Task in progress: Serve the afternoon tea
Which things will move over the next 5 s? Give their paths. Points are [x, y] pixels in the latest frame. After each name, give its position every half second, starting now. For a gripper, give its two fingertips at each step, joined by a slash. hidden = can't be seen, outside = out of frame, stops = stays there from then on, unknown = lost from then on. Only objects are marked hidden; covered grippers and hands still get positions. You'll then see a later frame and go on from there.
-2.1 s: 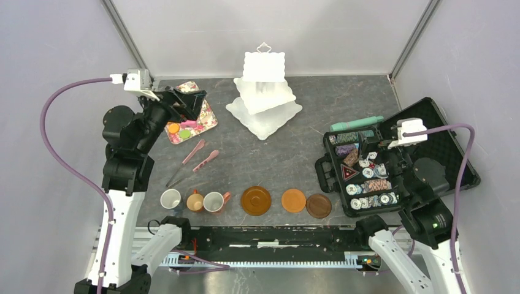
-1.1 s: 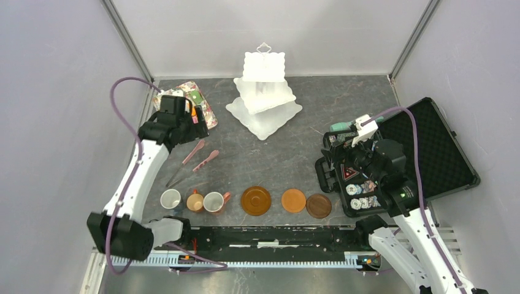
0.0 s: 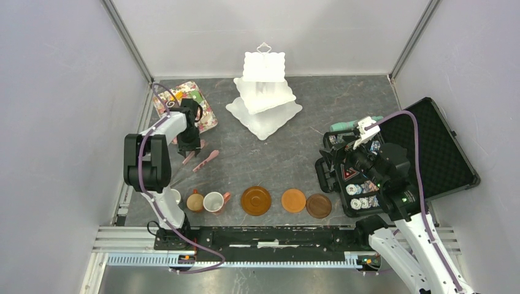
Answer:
pink-tipped tongs: [192, 162] [201, 156] [217, 145] [227, 144] [228, 144] [229, 144] [230, 144] [229, 143] [228, 143] [225, 145] hidden
robot's left gripper: [186, 156]/[195, 156] [192, 151]/[194, 151] [208, 140]/[209, 140] [216, 142]/[221, 142] [209, 155]/[228, 149] [227, 163]/[243, 161] [228, 158]/[246, 155] [225, 155]/[241, 152] [226, 153]/[238, 150] [224, 151]/[233, 150] [217, 147]/[226, 146]
robot's right gripper: [320, 149]/[342, 136] [321, 149]/[343, 136] [322, 148]/[345, 136] [323, 150]/[345, 139] [320, 153]/[342, 142] [317, 156]/[338, 145] stops

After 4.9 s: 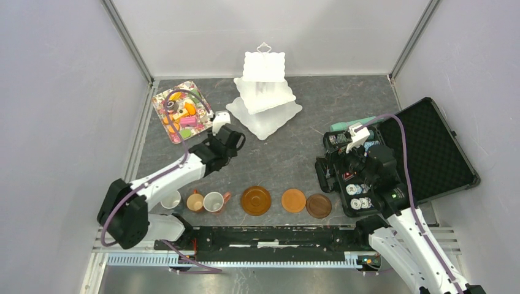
pink-tipped tongs: hidden [196, 125] [196, 120] [196, 117] [195, 116] [196, 115] [196, 115] [193, 111] [196, 114] [227, 125] [231, 120]
pink swirl roll cake: [201, 115] hidden hidden hidden hidden hidden hidden hidden hidden [236, 112] [236, 105]
robot's left gripper: [220, 147]/[230, 146] [200, 137]/[209, 135] [195, 133]/[203, 131] [194, 129]/[204, 126] [194, 127]/[203, 124] [196, 125]/[205, 122] [196, 126]/[205, 123] [193, 123]/[201, 121] [197, 125]/[205, 123] [222, 134]/[230, 133] [227, 128]/[234, 128]

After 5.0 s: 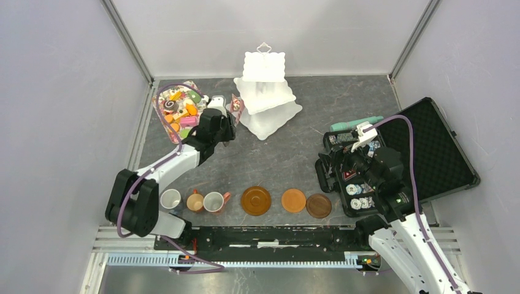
pink-tipped tongs: [232, 119] [236, 117] [240, 114] [242, 113] [242, 113] [242, 112] [237, 116] [229, 123] hidden hidden [180, 120]
robot's left gripper: [227, 129]/[235, 128] [233, 125]/[240, 125] [239, 120]/[246, 120] [243, 120]/[250, 119] [242, 121]/[250, 121] [241, 121]/[251, 121] [236, 117]/[245, 117] [206, 136]/[215, 134] [177, 129]/[186, 124] [178, 131]/[187, 126] [183, 133]/[191, 127]

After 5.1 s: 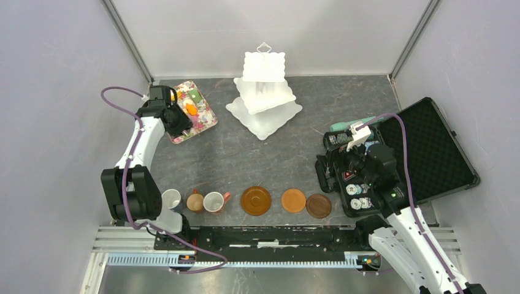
pink-tipped tongs: [180, 120] [182, 120] [184, 119] [174, 121] [176, 131] [179, 128] [183, 125] [187, 120] [189, 121] [189, 119] [221, 129]
pink cake slice: hidden hidden hidden [188, 122] [188, 122] [188, 122] hidden hidden hidden [188, 112] [223, 116]
robot's left gripper: [183, 133]/[191, 126] [188, 131]/[194, 123] [190, 130]/[196, 121] [183, 132]/[188, 122] [181, 143]/[187, 134] [182, 139]/[188, 130] [188, 136]/[194, 127] [190, 134]/[196, 124] [191, 134]/[195, 128] [191, 130]/[195, 124] [223, 141]/[229, 137]

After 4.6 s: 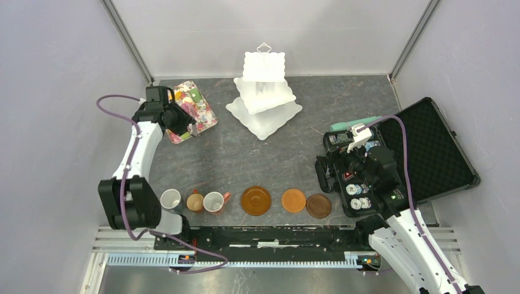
pink-tipped tongs: [188, 119] [229, 132] [265, 142] [282, 132] [283, 121] [279, 119] [276, 119] [273, 124] [259, 134] [240, 143] hidden
pink cake slice: [186, 110] [232, 117] [271, 124] [286, 116] [285, 108] [280, 107] stops
robot's left gripper: [190, 128]/[195, 122] [231, 148]/[238, 145] [260, 154]/[267, 153] [275, 143]/[283, 143] [279, 132]/[286, 133] [270, 128]/[277, 128] [269, 128]/[279, 128] [266, 133]/[276, 133] [256, 147]/[266, 148] [210, 148]/[220, 146] [189, 113]/[197, 109]
robot's right gripper: [317, 155]/[339, 146] [319, 155]/[340, 146] [328, 152]/[352, 143] [342, 150]/[369, 143] [343, 150]/[371, 144] [340, 150]/[367, 144] [338, 151]/[364, 144] [336, 152]/[362, 145] [335, 153]/[361, 146] [333, 153]/[358, 146] [330, 155]/[354, 147]

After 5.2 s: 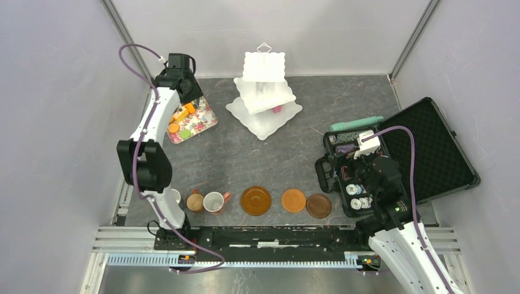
pink-tipped tongs: hidden hidden hidden hidden hidden hidden [209, 102] [223, 112] [228, 112] stops
green cake slice: hidden hidden hidden hidden hidden hidden [214, 94] [236, 105] [241, 107] stops
robot's left gripper: [191, 100]/[200, 96] [194, 100]/[203, 96] [191, 100]/[200, 95] [191, 103]/[201, 98] [192, 102]/[199, 99] [190, 102]/[198, 99] [206, 113]/[214, 110] [224, 120]/[230, 117] [230, 120]/[236, 117] stops

